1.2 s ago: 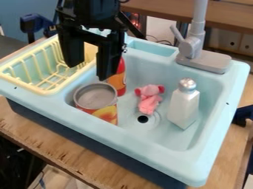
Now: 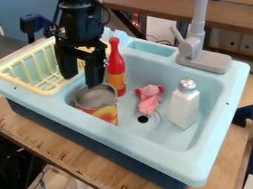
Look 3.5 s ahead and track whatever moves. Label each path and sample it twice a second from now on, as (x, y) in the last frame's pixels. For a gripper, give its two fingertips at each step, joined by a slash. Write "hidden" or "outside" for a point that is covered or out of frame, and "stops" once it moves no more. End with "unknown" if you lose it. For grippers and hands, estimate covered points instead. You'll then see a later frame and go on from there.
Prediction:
can of sliced peaches: (97, 108) (97, 108) (107, 110) (118, 113) (130, 116) (132, 117) stops
black robot gripper: (70, 77)/(94, 86) (76, 87)/(100, 99) (83, 97)/(107, 109) (90, 106)/(116, 118) (98, 115)/(124, 128) (90, 111)/(120, 122) (59, 70)/(93, 84) (45, 51)/(81, 66)

